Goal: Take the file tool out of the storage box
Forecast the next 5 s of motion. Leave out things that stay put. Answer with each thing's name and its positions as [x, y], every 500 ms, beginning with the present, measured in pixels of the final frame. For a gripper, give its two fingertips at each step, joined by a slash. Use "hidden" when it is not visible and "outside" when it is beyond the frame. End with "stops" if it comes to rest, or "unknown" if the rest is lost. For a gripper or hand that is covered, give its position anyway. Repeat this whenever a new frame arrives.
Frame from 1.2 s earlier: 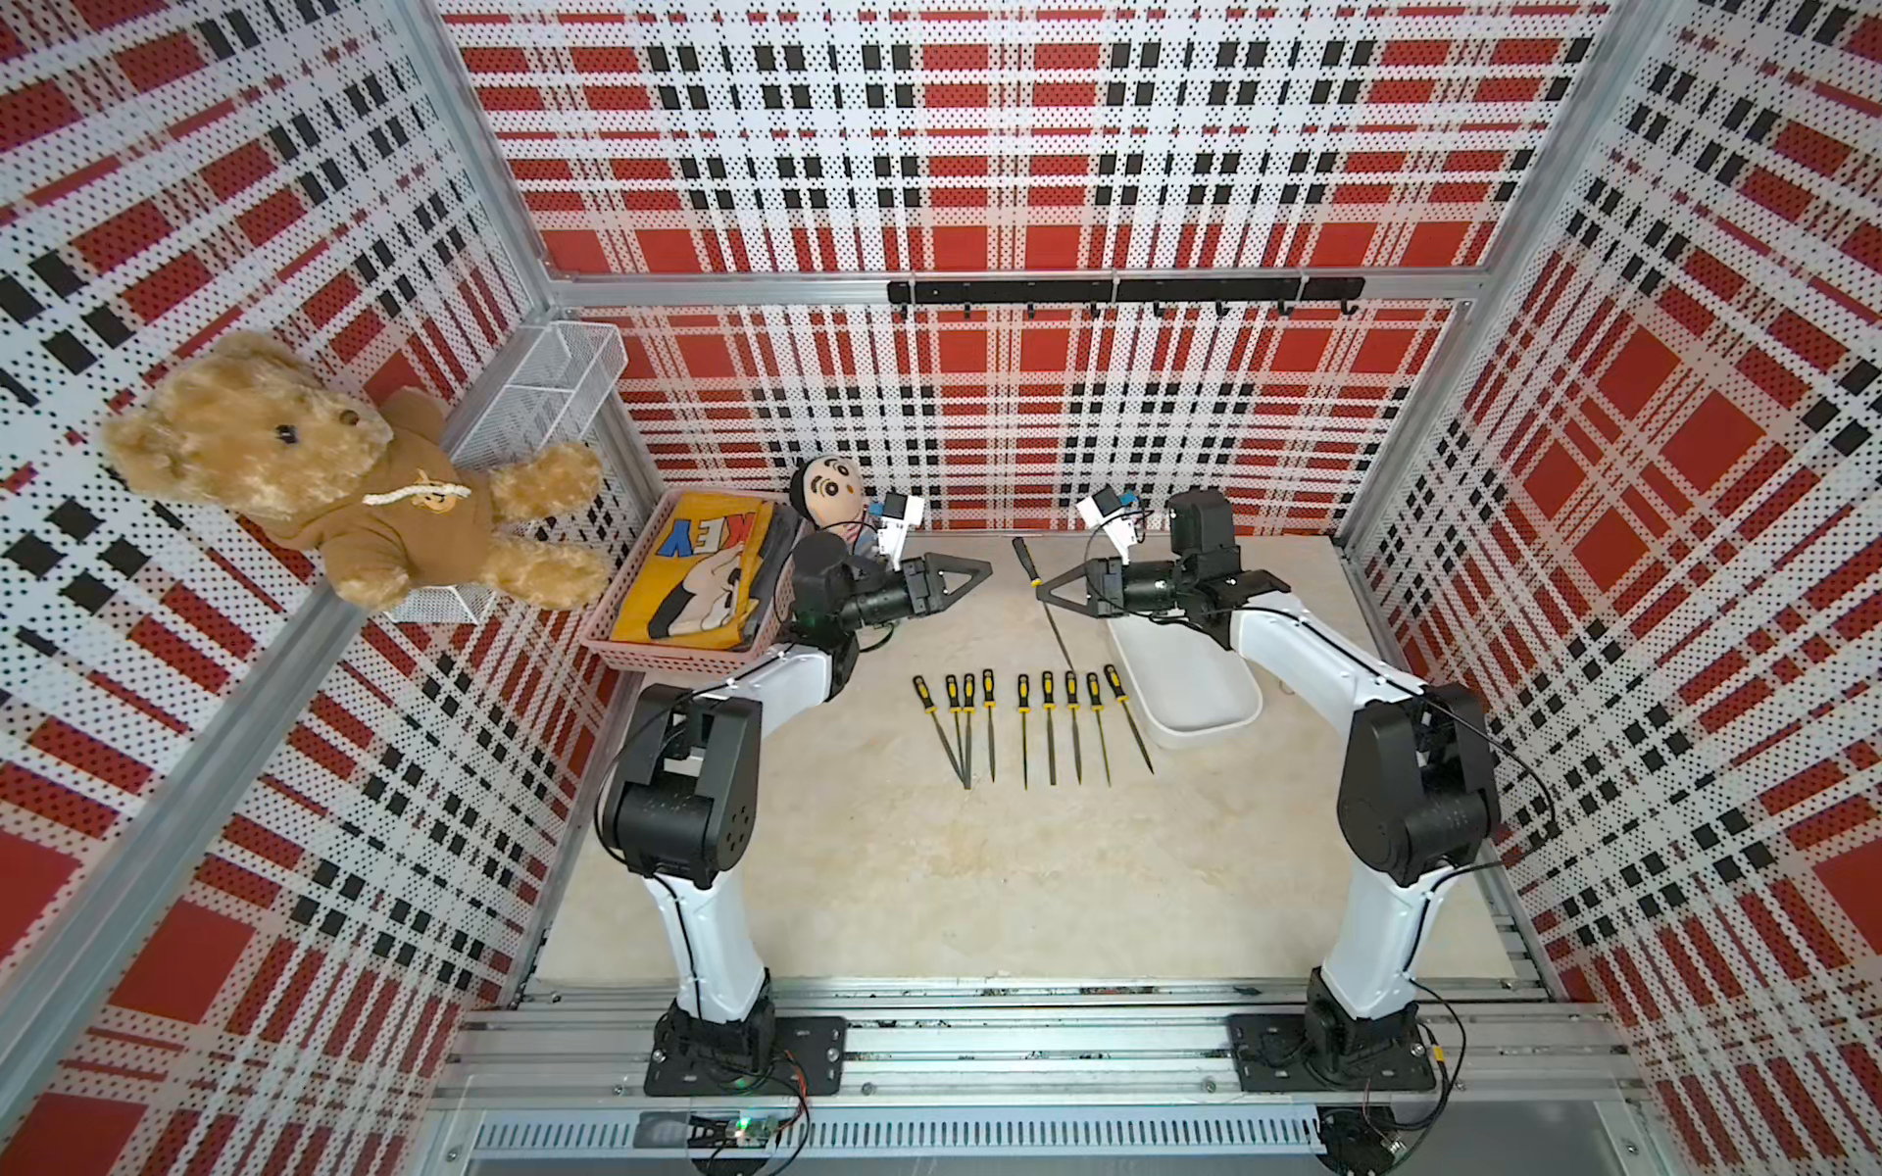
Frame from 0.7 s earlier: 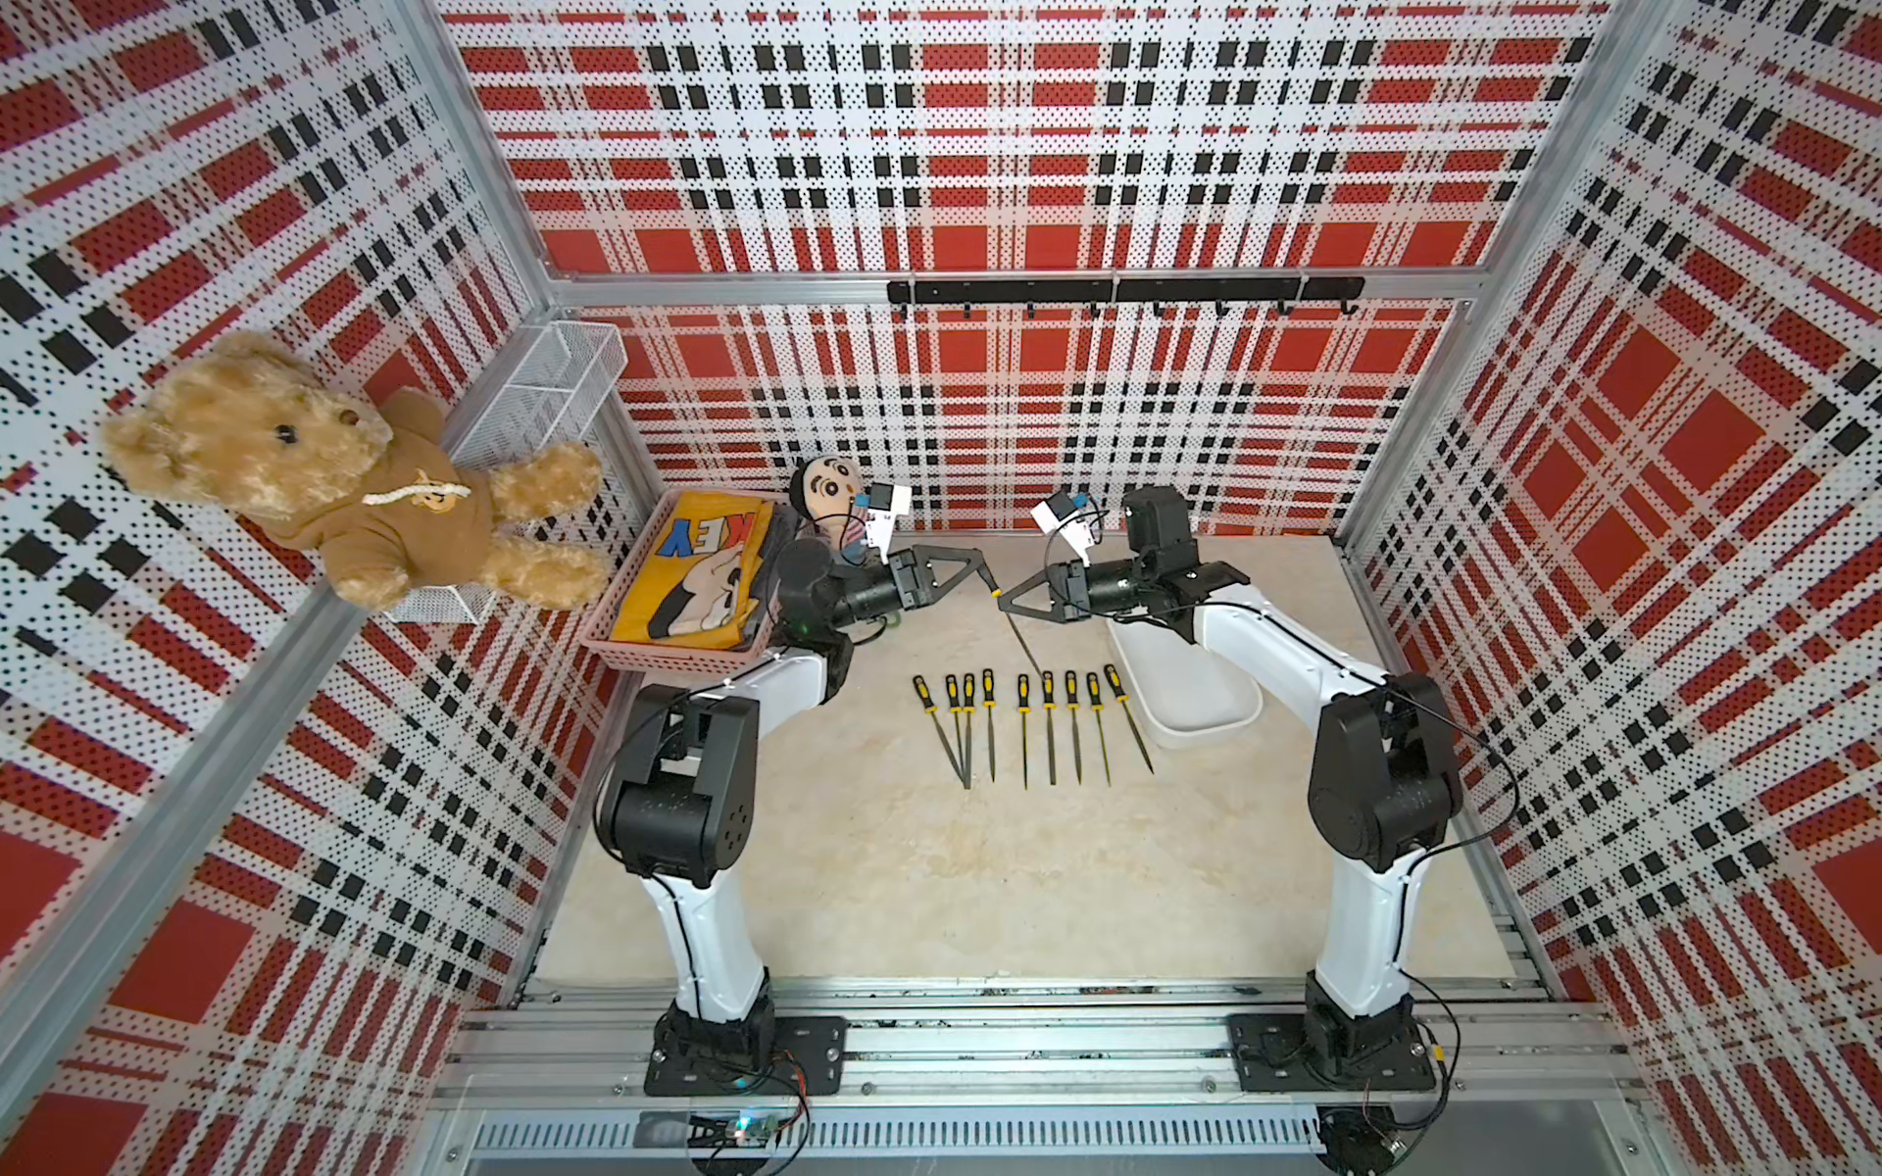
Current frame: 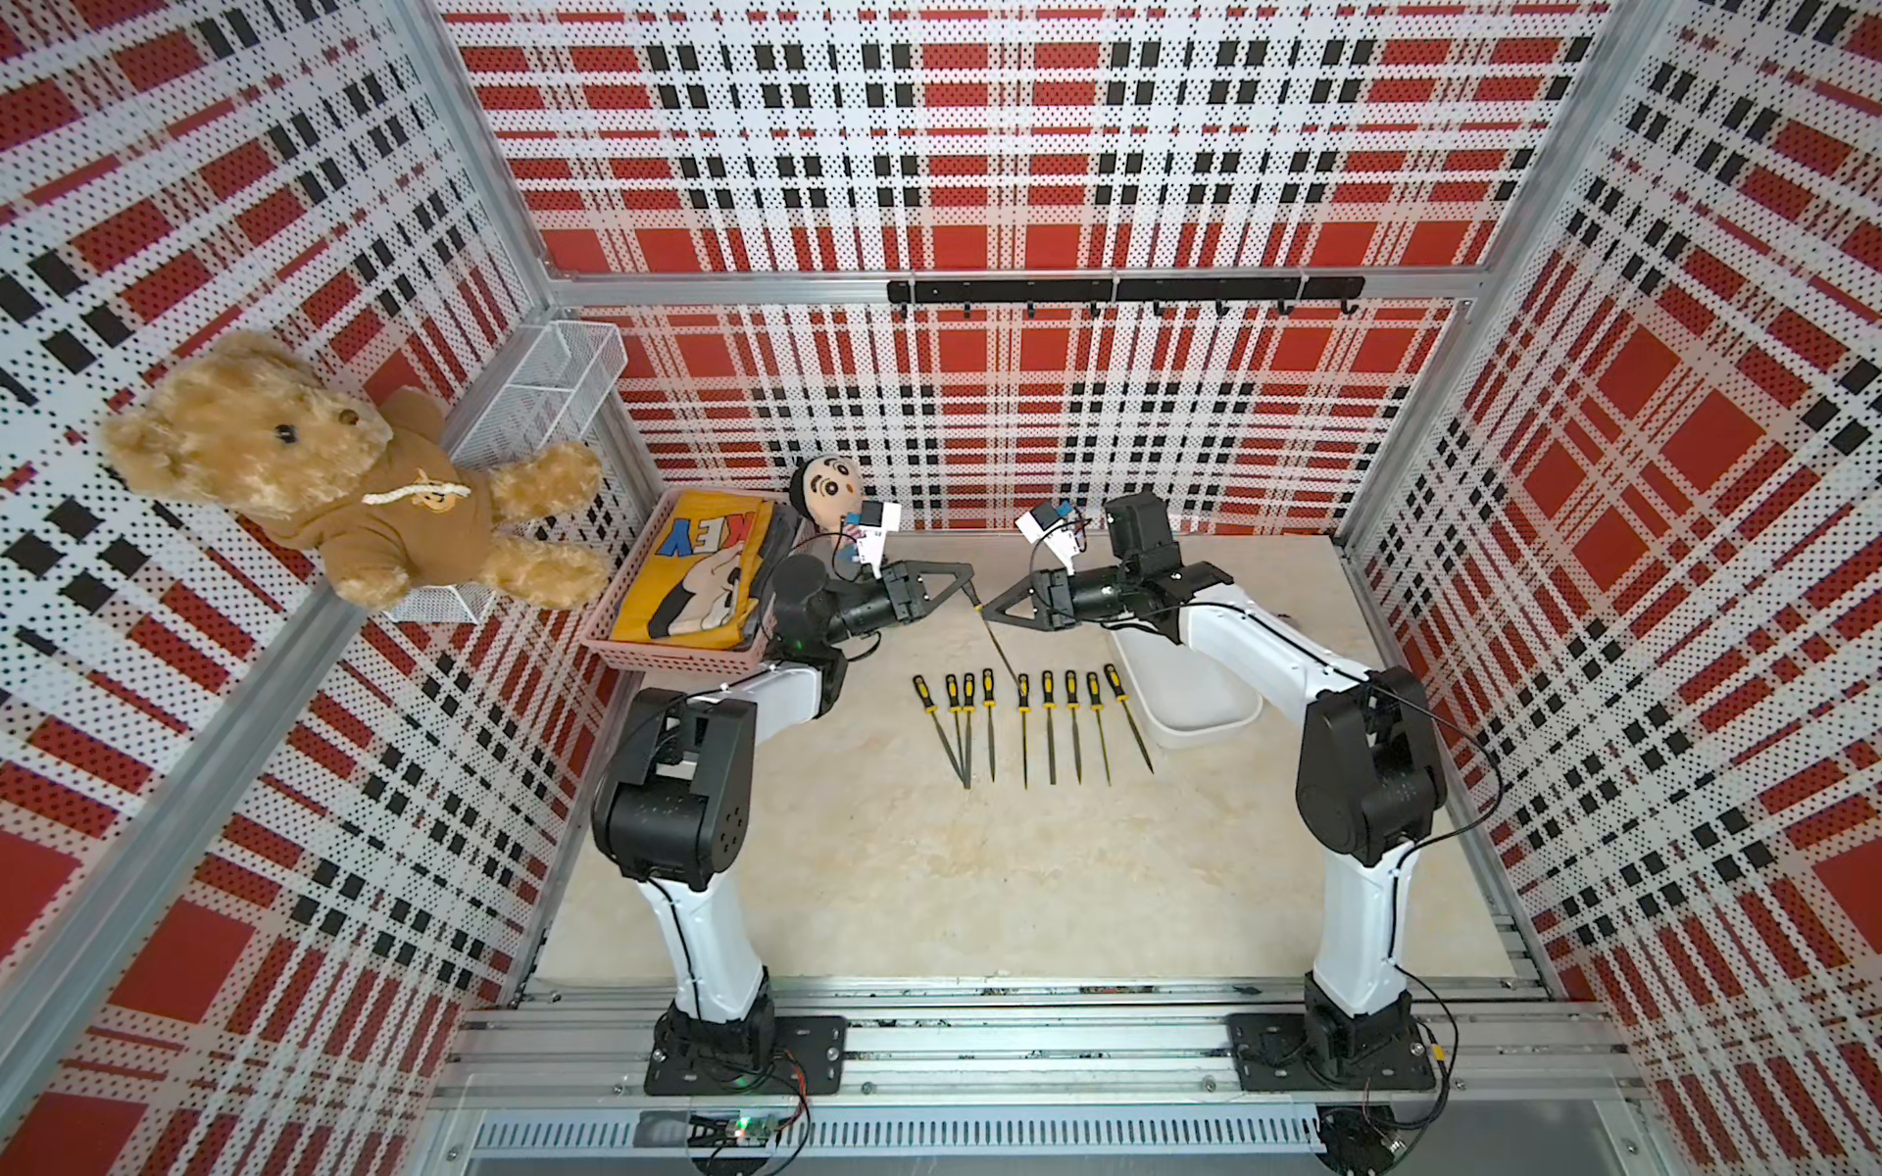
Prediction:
file tool with black and yellow handle: [985, 620] [917, 641] [894, 720] [891, 738] stops
robot's left gripper: [967, 571]/[968, 570] [902, 595]/[911, 592] [884, 668]/[895, 666] [889, 696]/[899, 695] [886, 695]/[902, 693] [890, 679]/[910, 676] [890, 670]/[910, 667] [861, 643]/[883, 638] [743, 619]/[785, 600] [690, 693]/[754, 661] [709, 688]/[779, 665]
robot's right gripper: [985, 614]/[995, 615] [1028, 612]/[1066, 621] [1028, 618]/[1068, 626] [1031, 624]/[1073, 632] [1067, 612]/[1119, 620] [1083, 606]/[1086, 607] [1095, 620]/[1097, 620] [1116, 624]/[1118, 625] [1120, 591]/[1185, 597] [1261, 613]/[1332, 637] [1263, 664]/[1338, 679]

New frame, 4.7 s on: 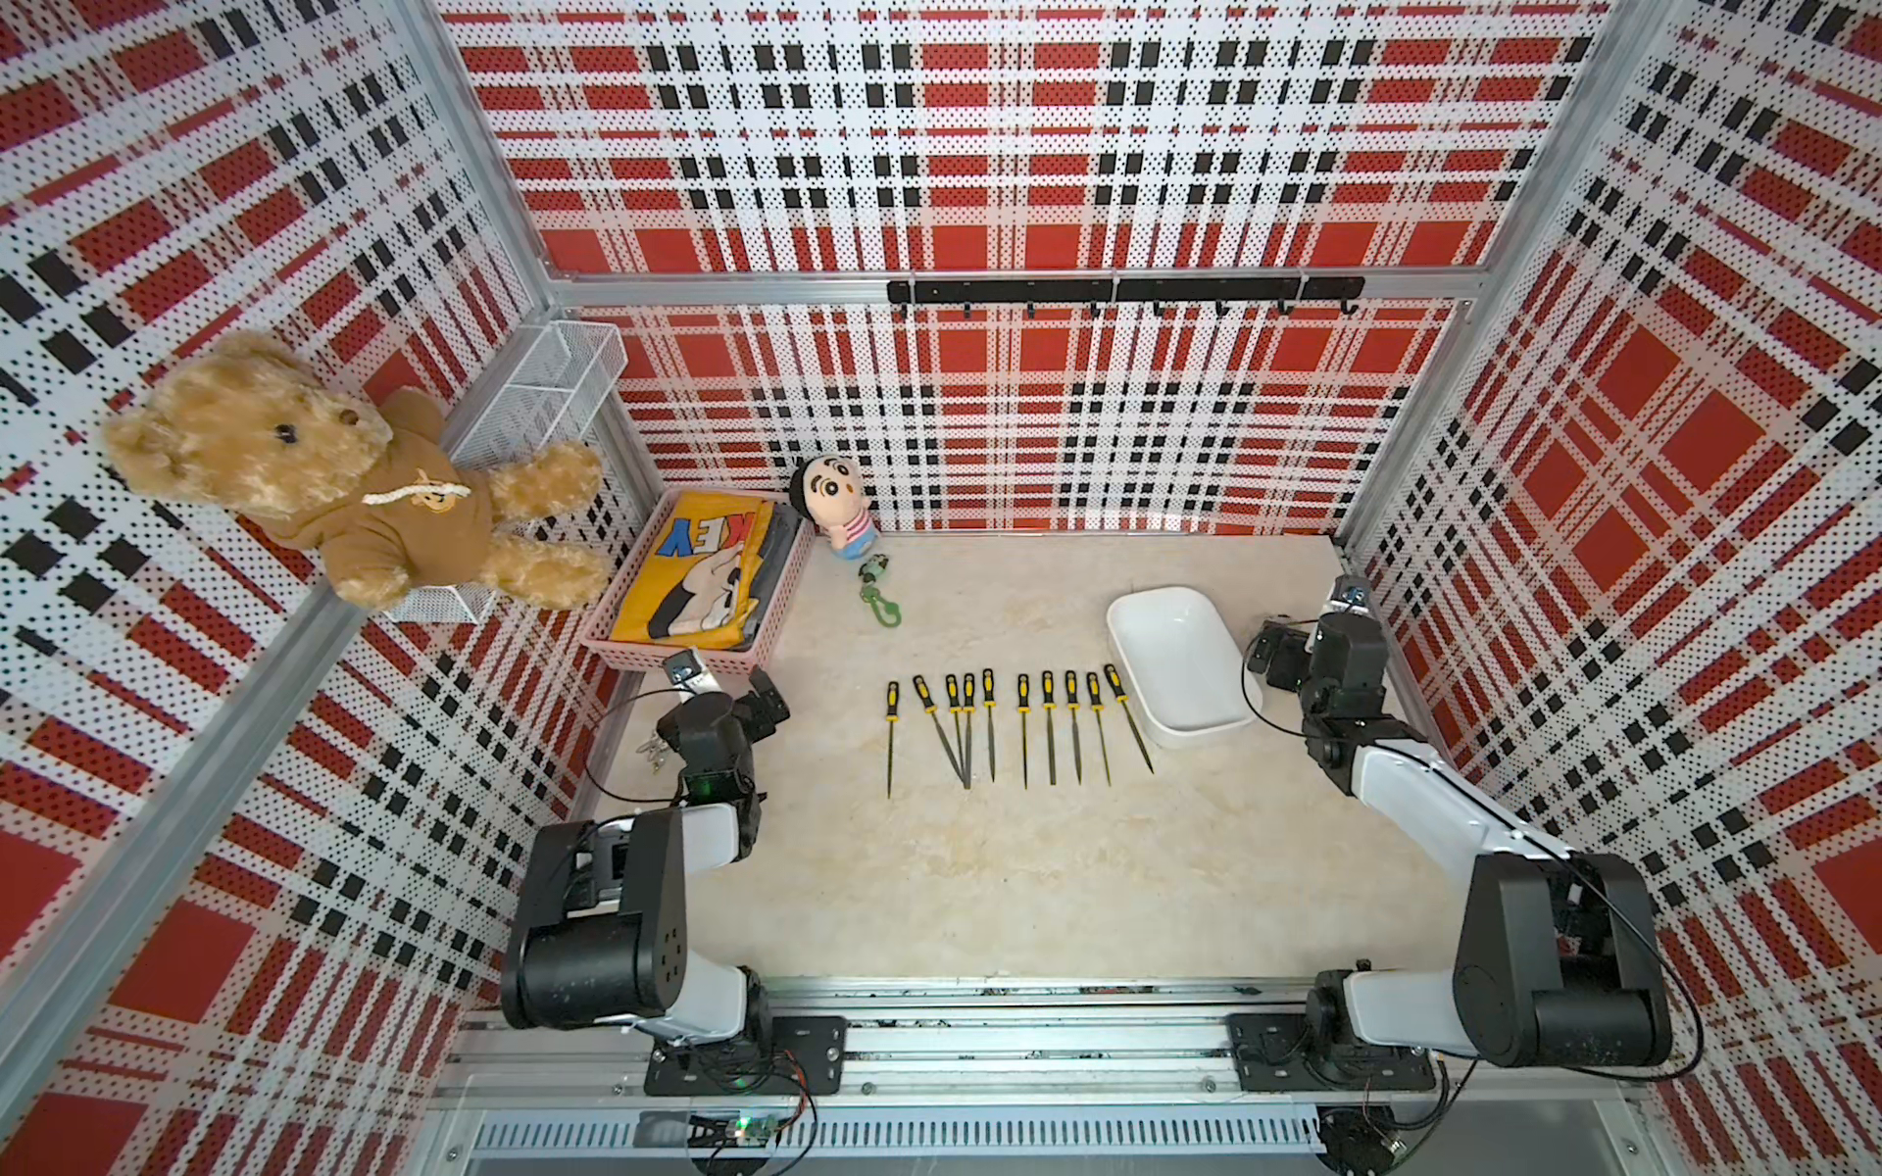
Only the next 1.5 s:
robot's right gripper: [1272, 628]/[1347, 648] [1254, 685]/[1328, 699] [1239, 686]/[1312, 694] [1239, 685]/[1313, 692]

